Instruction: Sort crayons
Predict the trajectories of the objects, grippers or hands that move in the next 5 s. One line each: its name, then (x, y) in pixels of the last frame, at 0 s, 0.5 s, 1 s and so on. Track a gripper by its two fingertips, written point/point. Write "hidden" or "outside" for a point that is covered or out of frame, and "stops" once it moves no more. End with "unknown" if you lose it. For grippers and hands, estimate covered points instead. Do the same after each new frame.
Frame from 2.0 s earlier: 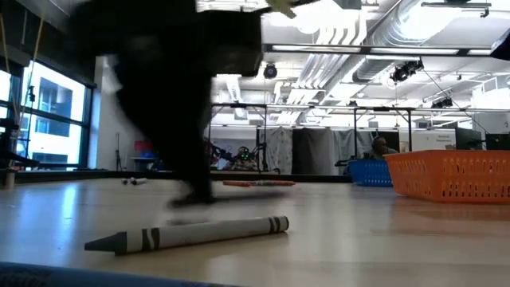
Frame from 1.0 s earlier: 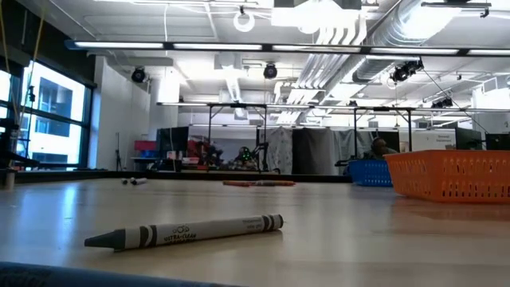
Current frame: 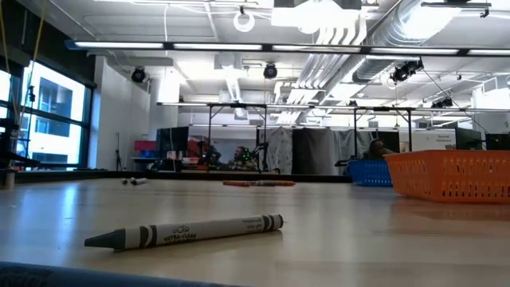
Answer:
dark crayon: hidden hidden hidden hidden (410, 26) (445, 115) hidden hidden hidden hidden hidden
robot's left gripper: outside outside outside outside outside outside outside outside outside (306, 30)/(311, 2) (236, 135)/(244, 102)
robot's right gripper: outside outside outside outside (395, 15)/(395, 15) (450, 122)/(451, 122) (462, 143)/(462, 143) (463, 144)/(463, 144) (463, 144)/(464, 143) outside outside

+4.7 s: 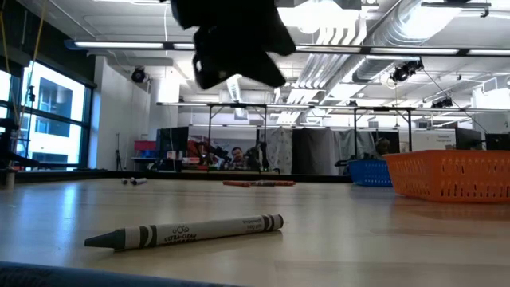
gray crayon: (187, 232) (187, 232) (187, 232) (187, 231) (196, 237) (211, 248) (213, 254) (212, 252) (224, 246) (224, 212) (279, 119)
robot's left gripper: (281, 80)/(288, 54) (232, 150)/(237, 116) (235, 203)/(239, 195) (200, 211)/(196, 212) (175, 249)/(164, 261) (232, 167)/(216, 158) (221, 257)/(191, 278) (204, 274)/outside outside (199, 225)/(199, 225) (282, 118)/(282, 118)
robot's right gripper: outside outside outside/(439, 1) outside/(438, 2) outside/(438, 2) outside/(438, 2) outside/(438, 2) outside/(439, 2) outside/(439, 2) outside/(439, 4) (424, 11)/(422, 17)

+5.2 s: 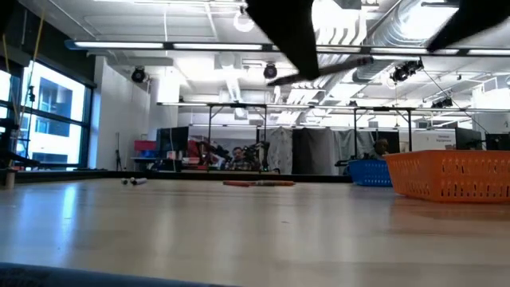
gray crayon: (320, 72) hidden hidden hidden hidden hidden hidden (394, 93) (391, 107) (386, 131) (383, 145)
robot's left gripper: (313, 77)/(313, 77) outside outside outside outside outside outside outside (244, 26)/(253, 37) (229, 30)/(236, 41) (227, 44)/(233, 54)
robot's right gripper: (428, 53)/(430, 54) (411, 77)/(413, 82) outside outside outside outside outside (385, 55)/(385, 55) (391, 101)/(391, 101) (383, 117)/(383, 117) (379, 142)/(379, 142)

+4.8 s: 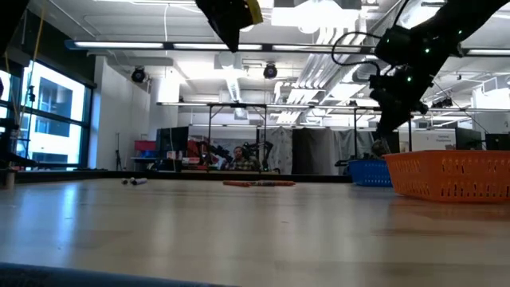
blue crayon: (100, 280) (100, 280) (100, 280) (100, 280) (100, 280) (100, 280) (100, 280) (100, 280) (100, 280) (111, 276) (127, 271)
robot's left gripper: (228, 40)/(235, 51) (227, 44)/(233, 55) (226, 46)/(233, 56) (225, 48)/(233, 57) (211, 59)/(217, 64) (204, 37)/(189, 13) (194, 127)/(167, 100) (190, 164)/(132, 93) outside outside (216, 233)/(216, 233)
robot's right gripper: (379, 136)/(379, 136) (381, 153)/(381, 153) (377, 154)/(378, 154) (371, 152)/(377, 151) (335, 110)/(338, 113) (338, 109)/(339, 113) (362, 101)/(360, 107) (371, 96)/(367, 103) (371, 99)/(367, 104) (371, 99)/(368, 104) (383, 110)/(379, 113)

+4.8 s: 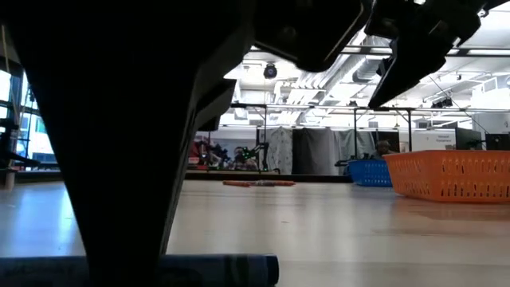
robot's left gripper: outside (247, 94)/(247, 94) outside outside outside outside outside outside outside outside outside
robot's right gripper: (376, 103)/(371, 107) (393, 92)/(389, 96) (398, 38)/(396, 46) (387, 41)/(387, 45) (354, 12)/(351, 17) outside outside outside outside outside outside

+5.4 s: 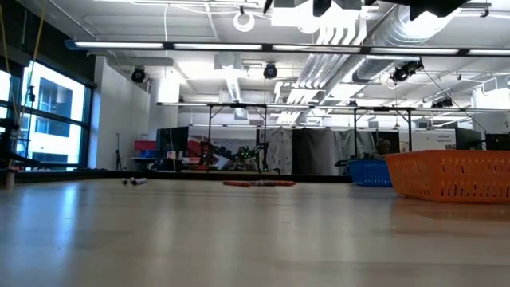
robot's left gripper: outside outside outside outside outside (211, 29)/(220, 29) (198, 29)/(205, 29) (193, 34)/(200, 36) stops
robot's right gripper: outside (340, 59)/(340, 60) (416, 113)/(416, 113) (445, 140)/(444, 141) (417, 111)/(414, 115) (325, 103)/(324, 102) (291, 141)/(294, 139) (276, 171)/(277, 168) (278, 176)/(280, 174) (280, 181)/(282, 179) (279, 184)/(280, 183)

